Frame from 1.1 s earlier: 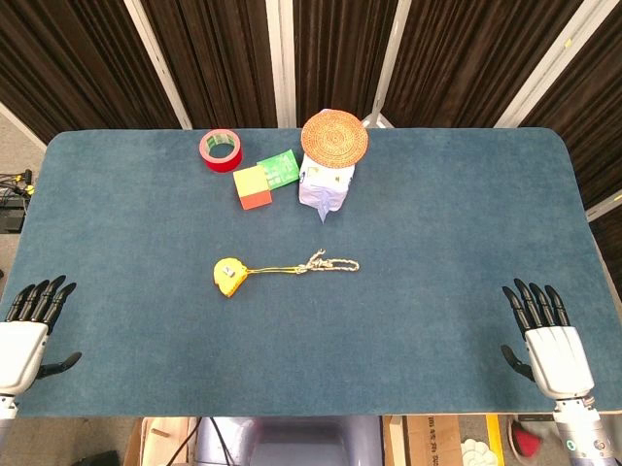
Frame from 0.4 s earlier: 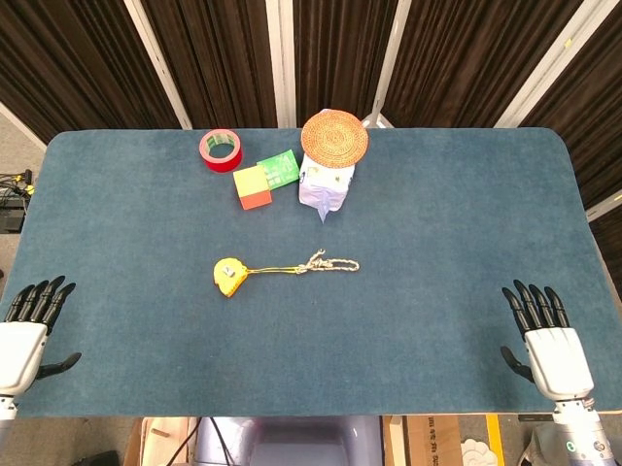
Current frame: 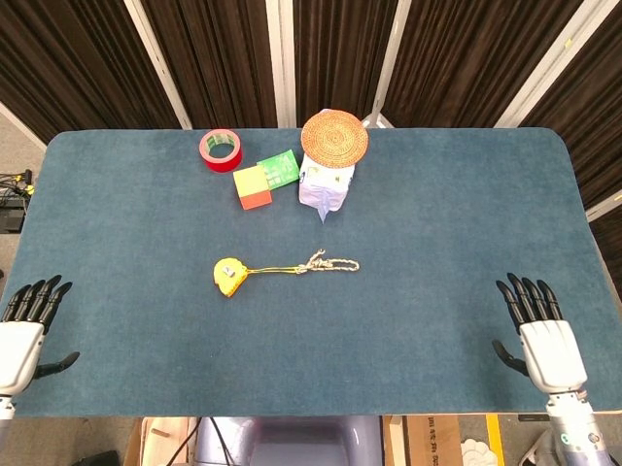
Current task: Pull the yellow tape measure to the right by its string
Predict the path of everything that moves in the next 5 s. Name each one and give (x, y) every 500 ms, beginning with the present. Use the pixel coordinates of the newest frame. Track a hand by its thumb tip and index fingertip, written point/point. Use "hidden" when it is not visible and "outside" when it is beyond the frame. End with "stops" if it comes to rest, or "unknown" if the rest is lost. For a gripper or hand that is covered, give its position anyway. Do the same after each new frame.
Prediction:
right robot hand: (494, 341)/(497, 282) (443, 299)/(438, 256) (384, 285)/(381, 260) (369, 281)/(366, 267) (361, 278)/(361, 267) (357, 273)/(357, 265) (353, 270)/(354, 264) (350, 270)/(351, 265) (348, 270)/(350, 265) (352, 270)/(354, 265) (369, 268)/(371, 263)

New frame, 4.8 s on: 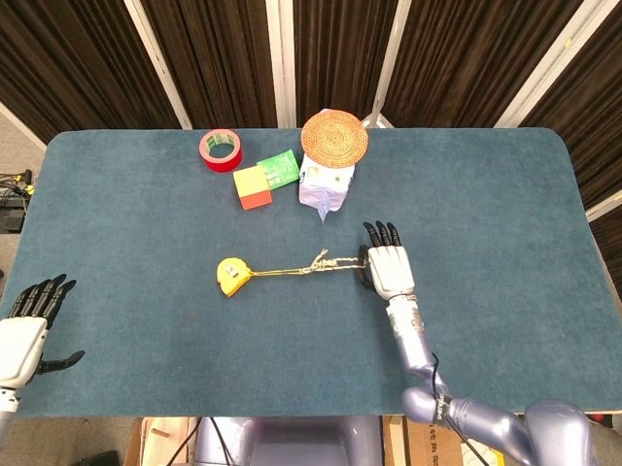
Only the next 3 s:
yellow tape measure with string: (233, 276) (257, 276) (289, 275) (338, 271) (395, 265) (431, 263) (437, 262)
right robot hand: (359, 269)/(361, 264) (384, 267)/(386, 262) (416, 258)/(418, 253) (464, 245)/(467, 240) (523, 236)/(528, 231) (562, 230)/(568, 225) (558, 234)/(577, 196)

